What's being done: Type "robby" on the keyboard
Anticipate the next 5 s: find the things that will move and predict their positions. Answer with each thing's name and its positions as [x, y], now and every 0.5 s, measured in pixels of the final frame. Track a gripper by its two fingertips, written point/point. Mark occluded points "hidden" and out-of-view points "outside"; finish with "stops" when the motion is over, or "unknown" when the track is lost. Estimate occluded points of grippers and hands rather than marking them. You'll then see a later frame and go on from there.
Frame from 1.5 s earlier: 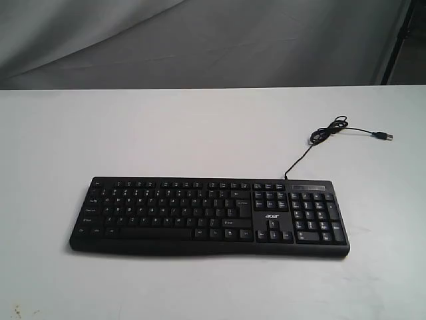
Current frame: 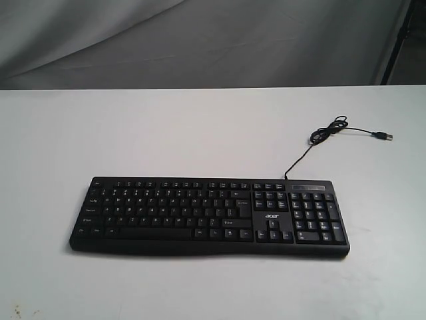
robot's right gripper: outside [293, 174]/[293, 174] [153, 148]/[153, 148] [121, 181]/[121, 181] [134, 195]/[134, 195] [135, 196]/[135, 196] [136, 197]/[136, 197] [191, 194]/[191, 194] [192, 197]/[192, 197] [192, 199]/[192, 199] [144, 197]/[144, 197]

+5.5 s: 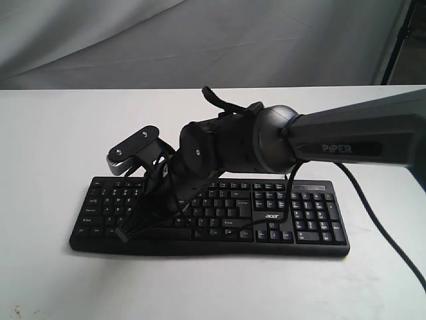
robot's right gripper: [146, 215]/[146, 215] [148, 215]/[148, 215] [150, 221]/[150, 221] [151, 219]/[151, 219] [153, 207]/[153, 207] [156, 196]/[156, 196] [159, 198]/[159, 198] [159, 200]/[159, 200] [186, 162]/[186, 162] [342, 169]/[342, 169] [368, 180]/[368, 180]

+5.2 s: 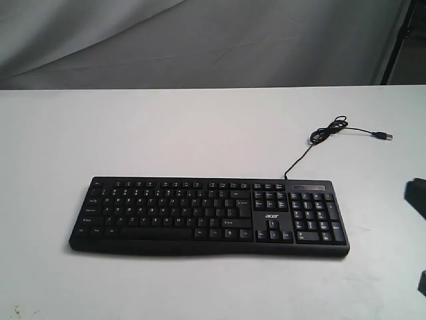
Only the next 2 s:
robot's right gripper: [413, 190]/[413, 190] outside outside stops

